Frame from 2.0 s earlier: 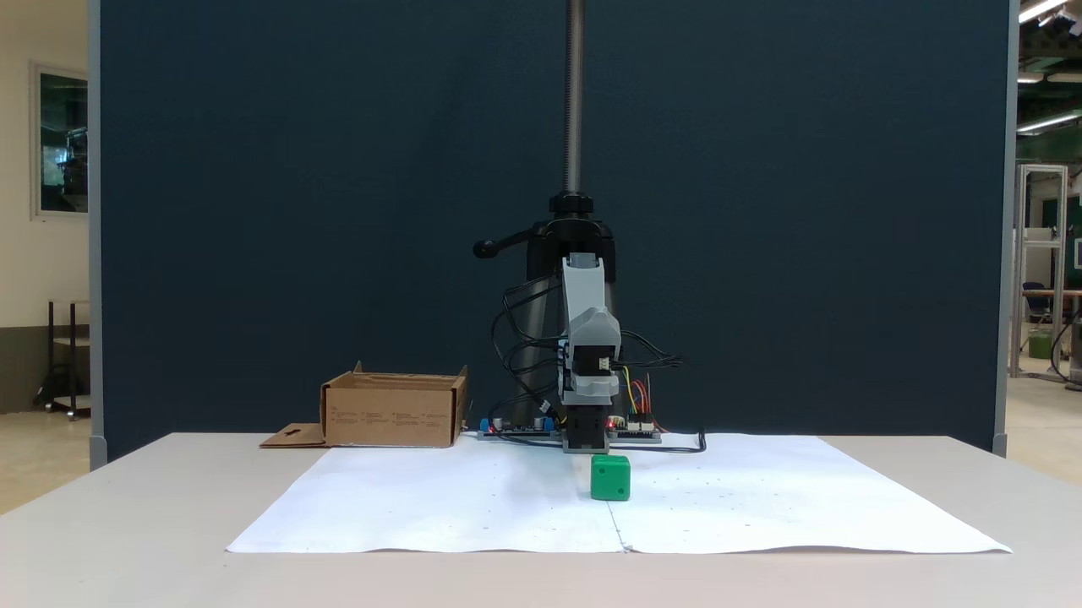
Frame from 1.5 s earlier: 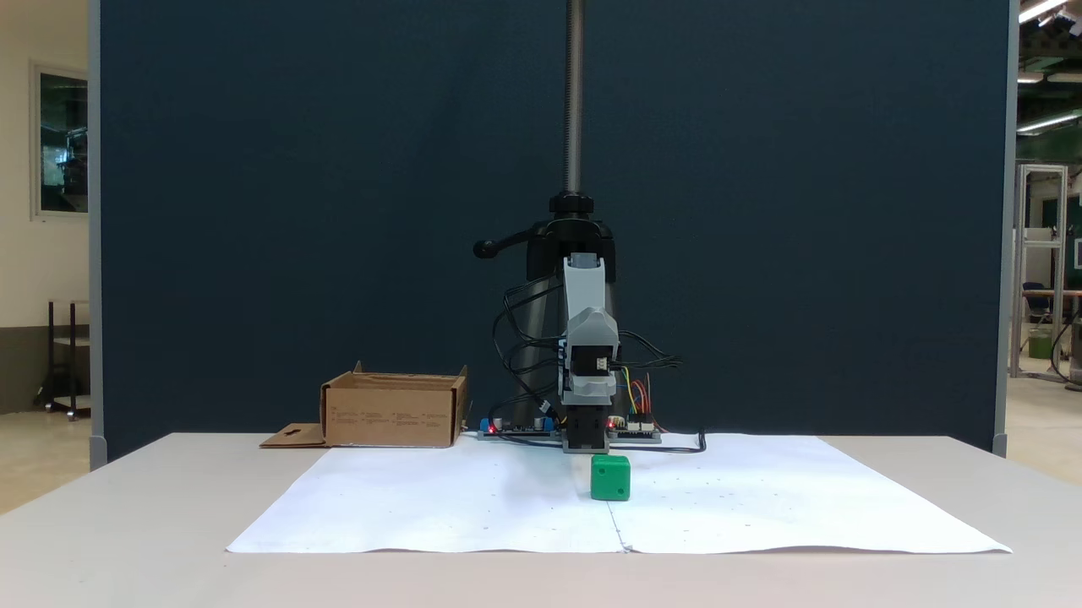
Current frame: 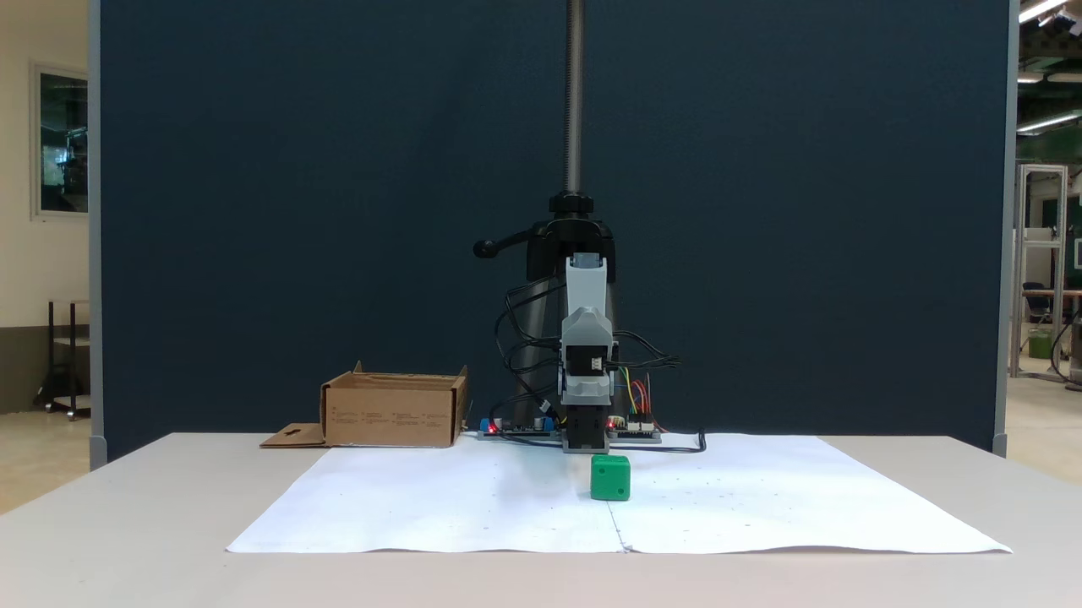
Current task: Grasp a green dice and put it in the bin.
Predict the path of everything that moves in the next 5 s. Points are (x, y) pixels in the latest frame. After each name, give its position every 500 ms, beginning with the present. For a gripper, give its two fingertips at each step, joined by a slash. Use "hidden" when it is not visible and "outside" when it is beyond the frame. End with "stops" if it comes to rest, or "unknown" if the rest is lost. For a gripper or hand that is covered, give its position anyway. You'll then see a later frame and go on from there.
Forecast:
gripper: (587, 315)/(593, 371) (585, 275)/(590, 325) (581, 241)/(587, 295) (591, 320)/(595, 356) (597, 401)/(603, 399) (607, 414)/(616, 414) (619, 436)/(626, 433) (620, 452)/(624, 448) (624, 463)/(624, 460) (621, 481)/(621, 474) (622, 497)/(622, 488)

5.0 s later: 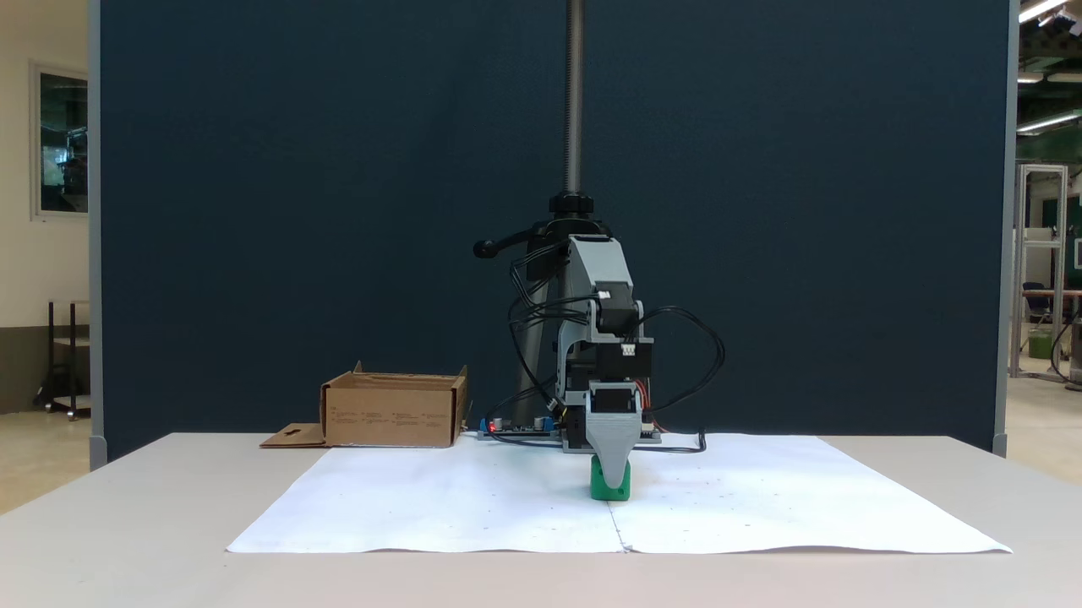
green dice: (610, 478) (610, 478) (610, 478) (610, 478) (605, 477) (482, 388) (403, 338) (382, 346) (388, 373) hidden hidden
gripper: (622, 497)/(622, 488) (618, 504)/(620, 495) (617, 508)/(619, 499) (613, 511)/(615, 502) (611, 510)/(613, 505) (461, 396)/(479, 412) (344, 311)/(360, 330) (361, 342)/(380, 354) (374, 363)/(393, 370) (346, 356)/(383, 371) (342, 219)/(370, 258)

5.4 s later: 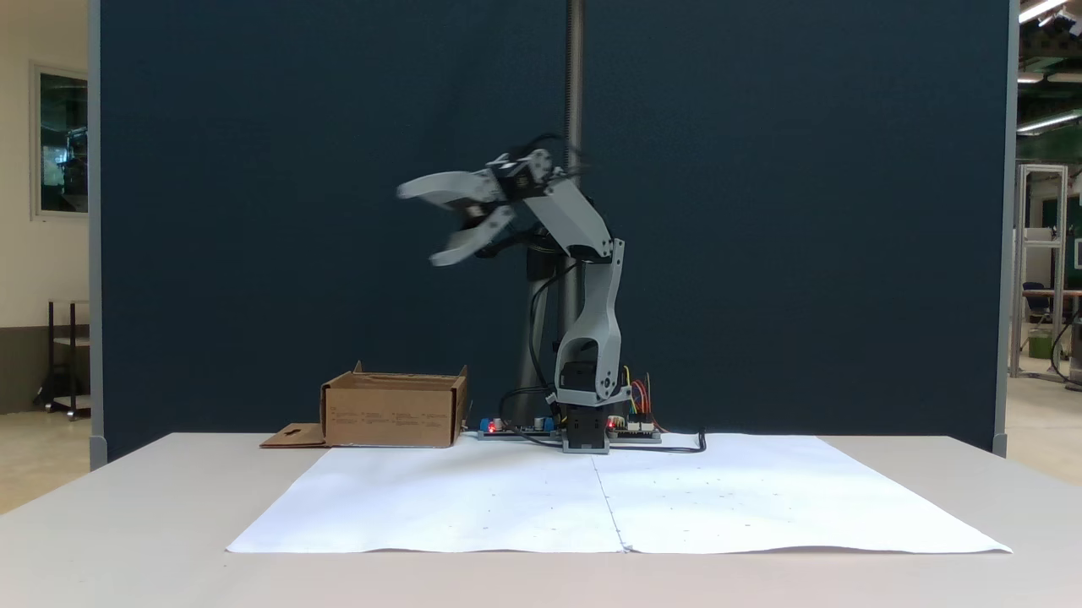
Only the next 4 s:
gripper: (400, 185)/(430, 237) (551, 380)/(569, 405) (579, 386)/(590, 423) (581, 405)/(592, 447) (581, 371)/(592, 421) (585, 327)/(595, 381) (583, 300)/(594, 353) (585, 288)/(590, 342) (586, 288)/(592, 342)

